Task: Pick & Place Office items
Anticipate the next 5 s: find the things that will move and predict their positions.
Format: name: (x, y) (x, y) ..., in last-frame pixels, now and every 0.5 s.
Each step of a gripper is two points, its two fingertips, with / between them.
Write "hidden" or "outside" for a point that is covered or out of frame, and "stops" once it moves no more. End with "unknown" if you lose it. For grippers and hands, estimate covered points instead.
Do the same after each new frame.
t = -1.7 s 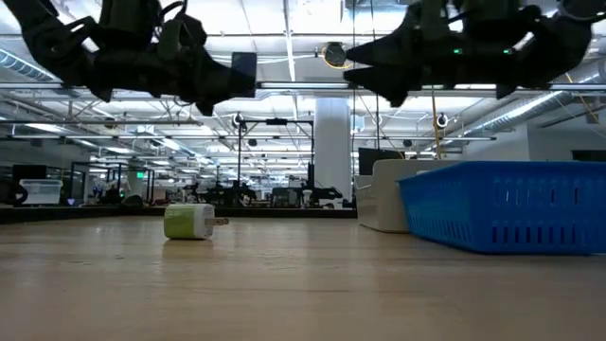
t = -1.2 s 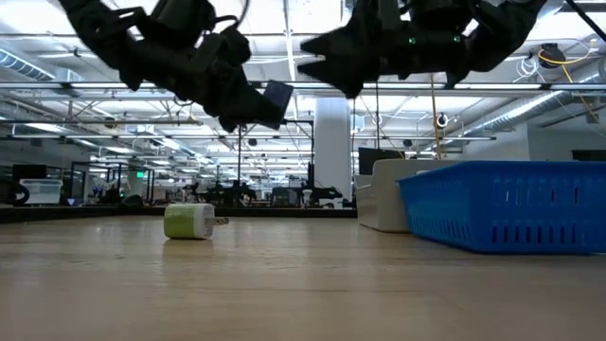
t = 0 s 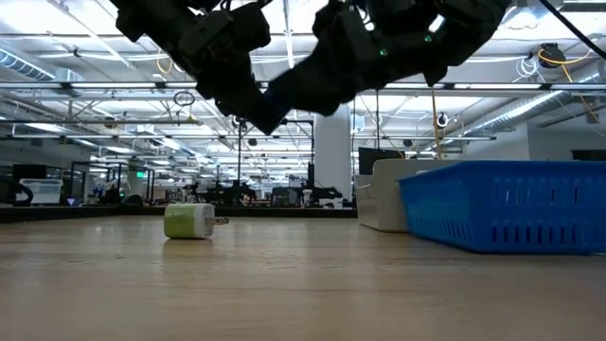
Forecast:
dark blue box: (268, 104) (266, 104) (264, 111) (268, 204) (274, 205) (274, 205) (274, 205) (274, 205) (275, 205) (273, 204) (270, 193)
robot's left gripper: (276, 124)/(275, 122) (276, 125)/(275, 122) (275, 125)/(275, 122) (264, 116)/(262, 110) (259, 122)/(257, 115) (268, 156)/(269, 152) (273, 174)/(280, 164) (276, 175)/(264, 179) (289, 173)/(273, 180) (285, 189)/(273, 196) (279, 189)/(276, 191)
robot's right gripper: (277, 83)/(278, 99) (281, 97)/(281, 108) (281, 99)/(280, 105) (289, 104)/(289, 104) (296, 103)/(293, 113) (312, 66)/(307, 84) (335, 55)/(327, 74) (336, 58)/(328, 76) stops

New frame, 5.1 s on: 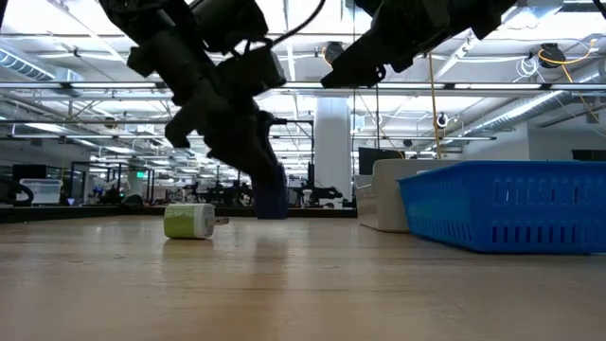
dark blue box: (270, 191) (268, 120) (265, 48) (273, 5) (291, 6) (300, 7) (307, 14) (335, 27) (431, 39) (484, 107) (498, 144)
robot's left gripper: (281, 182)/(278, 183) (280, 109)/(278, 109) (251, 23)/(250, 19) outside outside outside (294, 2)/outside (242, 17)/outside (181, 29)/(163, 14) (174, 65)/(161, 54) (170, 61)/(160, 51)
robot's right gripper: (339, 62)/(330, 80) (346, 95)/(344, 104) (318, 49)/(322, 64) (308, 11)/(309, 32) (308, 1)/(307, 23) (308, 4)/(308, 11) (308, 13)/(308, 17) (345, 15)/(343, 20) (452, 10)/(444, 18) (499, 81)/(491, 88) (512, 116)/(501, 124)

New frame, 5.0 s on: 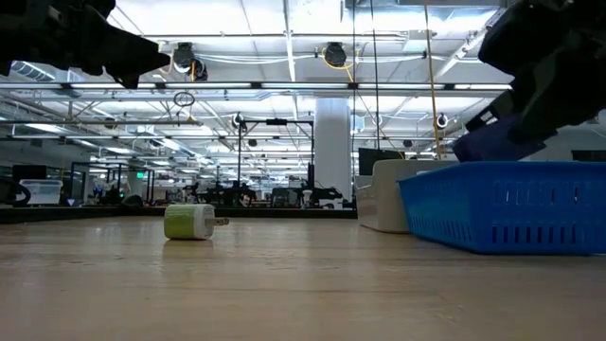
dark blue box: (498, 144) (517, 166) hidden hidden hidden hidden hidden hidden hidden hidden hidden
robot's left gripper: (170, 61)/(160, 51) (172, 62)/(158, 49) (173, 57)/(160, 37) (175, 66)/(163, 46) (176, 70)/(162, 43) (128, 84)/(110, 51) outside outside outside outside (6, 149)/(2, 154)
robot's right gripper: (512, 116)/(501, 124) (507, 98)/(488, 115) (468, 46)/(445, 67) (418, 1)/(402, 18) (398, 21)/(386, 41) outside/(381, 17) outside outside outside stops

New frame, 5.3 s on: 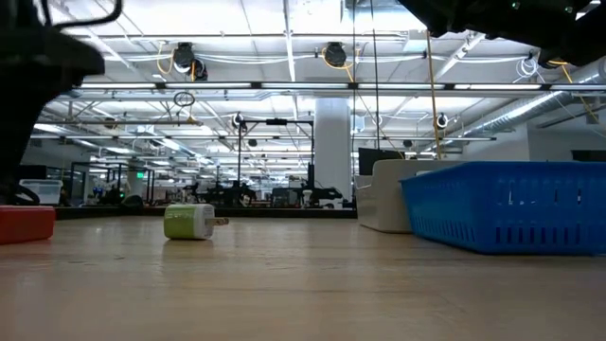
red box: (19, 224) (20, 225) (19, 225) (12, 225) hidden (0, 218) hidden hidden hidden (13, 213) (166, 162)
robot's left gripper: outside/(9, 170) outside outside/(32, 193) outside/(25, 203) outside outside outside outside outside outside (142, 187)/(150, 186)
robot's right gripper: outside outside outside outside outside outside outside outside outside outside (384, 15)/(380, 26)

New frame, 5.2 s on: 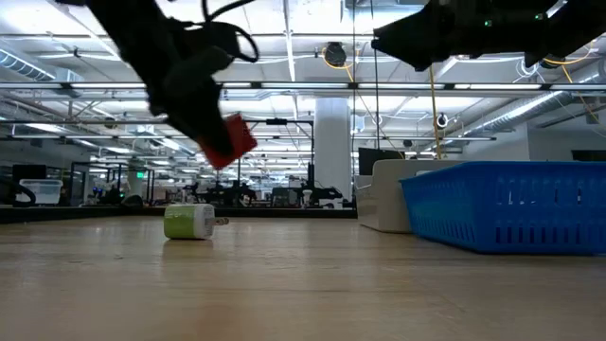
red box: (227, 141) (283, 134) (306, 73) (308, 66) (313, 45) (317, 36) (317, 41) (316, 41) (316, 45) (328, 47) (347, 56)
robot's left gripper: (220, 154)/(226, 154) (285, 150)/(290, 148) (314, 84)/(312, 76) (315, 76)/(314, 67) (321, 56)/(319, 46) (325, 45)/(324, 36) (325, 50)/(324, 40) (325, 51)/(324, 42) (325, 57)/(324, 47) (324, 61)/(324, 42) (284, 57)/(282, 37)
robot's right gripper: (377, 33)/(375, 44) (375, 66)/(376, 78) (348, 72)/(351, 84) (345, 53)/(345, 74) (332, 18)/(330, 43) (310, 27)/(310, 50) (311, 20)/(310, 39) (310, 27)/(310, 38) (310, 31)/(310, 40) (317, 32)/(316, 41) (340, 43)/(340, 51)

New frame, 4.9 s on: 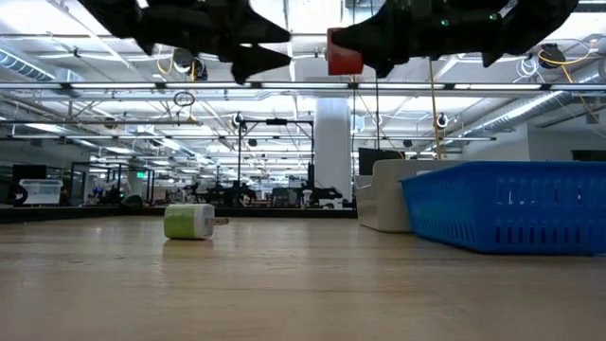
red box: (345, 51) (365, 89) (385, 126) (397, 154) (399, 164) hidden hidden hidden hidden hidden hidden
robot's left gripper: (292, 60)/(291, 39) (226, 70)/(226, 57) (213, 73)/(216, 59) (213, 73)/(216, 58) (213, 73)/(216, 58) (213, 73)/(216, 58) (213, 73)/(216, 58) (212, 75)/(216, 58) (221, 96)/(215, 72) (214, 135)/(190, 114) (208, 184)/(182, 182)
robot's right gripper: (336, 38)/(335, 46) (378, 100)/(380, 104) (384, 137)/(387, 143) (388, 148)/(391, 156) (388, 154)/(391, 163) (387, 153)/(391, 164) (374, 124)/(377, 135) (363, 34)/(362, 48) stops

